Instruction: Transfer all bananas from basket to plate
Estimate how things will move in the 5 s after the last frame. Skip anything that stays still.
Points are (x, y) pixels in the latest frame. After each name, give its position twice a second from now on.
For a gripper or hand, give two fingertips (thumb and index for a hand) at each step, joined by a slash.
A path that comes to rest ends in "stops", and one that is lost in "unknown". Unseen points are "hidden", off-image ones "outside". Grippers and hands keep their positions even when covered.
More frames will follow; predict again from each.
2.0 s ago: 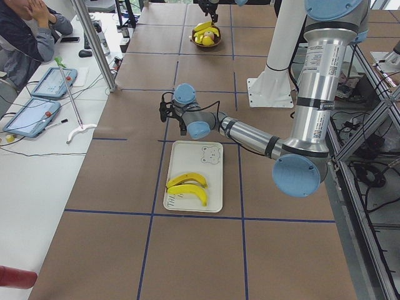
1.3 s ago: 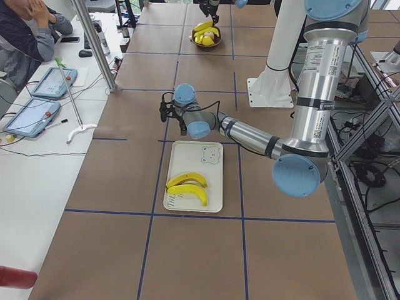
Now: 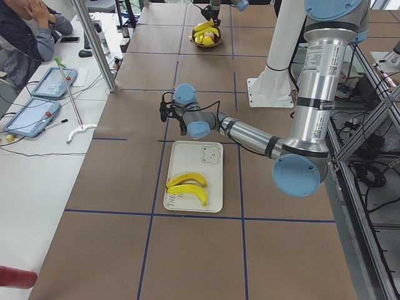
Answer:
yellow banana: (202, 26) (202, 25) (200, 24) (195, 25) (190, 26) (187, 29) (190, 42) (193, 56) hidden hidden (196, 64)
robot's left gripper: (183, 132)/(182, 116) (183, 132)/(182, 116) (183, 132)/(182, 116) (183, 131)/(182, 115) (183, 115)/(182, 99) (186, 92)/(185, 76) (185, 79)/(184, 63) (182, 77)/(181, 61) (180, 74)/(180, 59) (184, 75)/(183, 60) (185, 74)/(185, 61)
robot's right gripper: (215, 28)/(209, 21) (214, 27)/(210, 23) (212, 23)/(209, 20) (211, 19)/(208, 16) (203, 22)/(200, 20) (198, 36)/(197, 34) (199, 54)/(197, 51) (203, 65)/(202, 62) (207, 72)/(205, 69) stops

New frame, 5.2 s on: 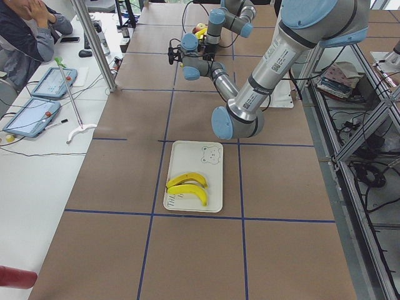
yellow banana: (196, 64) (196, 65) (196, 65) (196, 68) (196, 73) (197, 79) (199, 97) (200, 116) (201, 134) (199, 147) (198, 159)
human hand on the left: (29, 9)/(33, 0) (29, 9)/(33, 0) (29, 9)/(33, 0) (29, 9)/(33, 0) (29, 8)/(33, 0) (30, 6)/(34, 0) (37, 7)/(41, 3) (44, 9)/(49, 7) (50, 11)/(57, 11) (54, 13)/(59, 13) (58, 15)/(62, 15)
human hand on the right: (39, 7)/(35, 1) (39, 7)/(35, 1) (39, 7)/(35, 1) (39, 7)/(35, 1) (40, 7)/(36, 1) (41, 7)/(39, 1) (46, 10)/(46, 5) (51, 12)/(55, 10) (56, 15)/(62, 14) outside outside
robot's left gripper: (186, 73)/(185, 61) (186, 71)/(186, 63) (187, 70)/(187, 64) (187, 71)/(187, 66) (188, 79)/(187, 73) (187, 83)/(186, 78) (190, 90)/(189, 86) (189, 111)/(188, 107) (187, 136)/(187, 133) (188, 153)/(185, 150) (185, 162)/(183, 159)
robot's right gripper: (207, 74)/(205, 70) (207, 74)/(205, 70) (207, 74)/(205, 70) (208, 73)/(204, 66) (204, 66)/(200, 59) (201, 61)/(198, 54) stops

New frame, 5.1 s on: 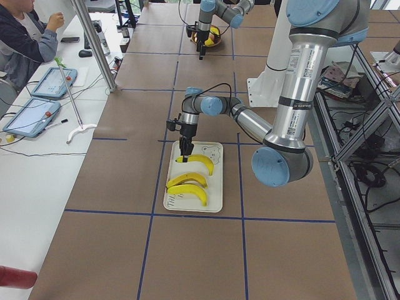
human hand on the left: (58, 16)/(62, 15) (58, 16)/(63, 15) (58, 16)/(63, 15) (56, 15)/(62, 14) (55, 13)/(60, 13) (53, 13)/(59, 13) (52, 13)/(57, 14) (49, 11)/(55, 12) (45, 9)/(51, 10) (40, 8)/(46, 7) (35, 8)/(40, 4)
human hand on the right: outside outside outside outside outside (56, 21)/(62, 18) (56, 25)/(63, 22) (68, 19)/(75, 19) (72, 14)/(77, 14) (59, 9)/(63, 8) (47, 4)/(49, 2)
robot's left gripper: (185, 163)/(183, 160) (186, 169)/(184, 166) (186, 165)/(183, 159) (185, 148)/(184, 140) (191, 120)/(190, 110) (195, 112)/(194, 102) (196, 111)/(196, 101) stops
robot's right gripper: (201, 60)/(198, 52) (201, 60)/(198, 52) (201, 60)/(198, 52) (198, 58)/(196, 50) (196, 49)/(194, 42) (205, 34)/(201, 26) (211, 27)/(208, 20) (211, 29)/(210, 21) (212, 33)/(212, 25) stops

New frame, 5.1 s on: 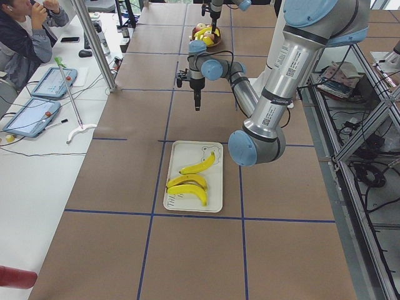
yellow banana: (208, 31) (208, 31) (208, 31) (208, 31) (207, 31) (207, 30) (206, 30) (206, 29) (205, 29) (201, 29) (195, 30)
human hand on the right: (45, 4)/(47, 1) (44, 7)/(44, 2) (43, 10)/(41, 3) (42, 9)/(39, 2) stops
robot's right gripper: (213, 33)/(213, 25) (215, 34)/(214, 25) (217, 36)/(216, 27) (217, 36)/(216, 28) (217, 36)/(216, 28) (217, 34)/(217, 26) (219, 35)/(218, 27) (217, 33)/(217, 27) (215, 30)/(215, 25) (210, 24)/(210, 19) (202, 22)/(203, 18)

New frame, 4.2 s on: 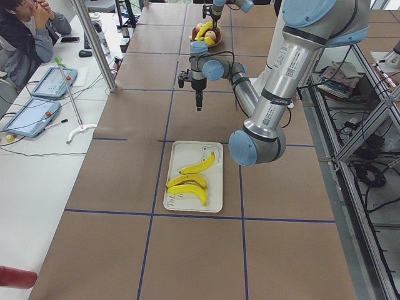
yellow banana: (204, 29) (198, 29) (192, 30) (189, 38) (192, 49) (195, 59) (196, 61) (197, 62) (198, 63) stops
human hand on the right: (42, 7)/(39, 1) (42, 8)/(39, 2) (42, 8)/(39, 2) (42, 9)/(40, 3) (45, 9)/(44, 3) (47, 9)/(48, 2) (48, 9)/(48, 2) stops
robot's left gripper: (199, 111)/(199, 101) (199, 111)/(199, 101) (200, 107)/(200, 97) (201, 96)/(199, 84) (198, 84)/(194, 71) (193, 73)/(186, 60) (188, 70)/(180, 58) (188, 71)/(180, 60) (190, 73)/(182, 62) (192, 71)/(186, 64) (192, 72)/(187, 65)
robot's right gripper: (213, 27)/(213, 23) (207, 21)/(207, 17) (199, 25)/(200, 21) (199, 39)/(200, 36) (202, 53)/(203, 49) (205, 60)/(206, 56) (207, 65)/(209, 61) stops

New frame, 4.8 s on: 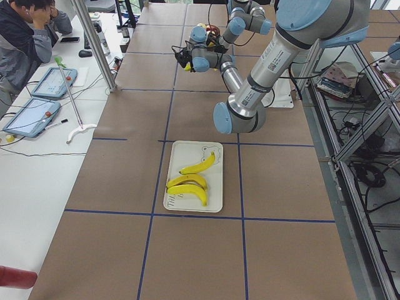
yellow banana: (198, 64) (197, 67) (197, 69) (197, 72) (196, 75) (197, 81) (197, 96) (195, 120) (194, 143) (193, 154) (193, 154)
robot's left gripper: (192, 72)/(186, 64) (191, 72)/(188, 67) (190, 74)/(187, 70) (188, 78)/(185, 74) (188, 80)/(185, 76) (186, 88)/(183, 83) (188, 106)/(185, 102) (186, 133)/(183, 129) (179, 151)/(177, 146) (176, 160)/(173, 152) (177, 151)/(175, 136)
robot's right gripper: (208, 67)/(209, 63) (208, 67)/(209, 63) (206, 65)/(208, 57) (206, 61)/(209, 53) (207, 61)/(210, 53) (203, 55)/(206, 47) (199, 47)/(201, 38) (199, 46)/(200, 37) (199, 46)/(200, 37) (199, 46)/(201, 37) (197, 41)/(198, 32)

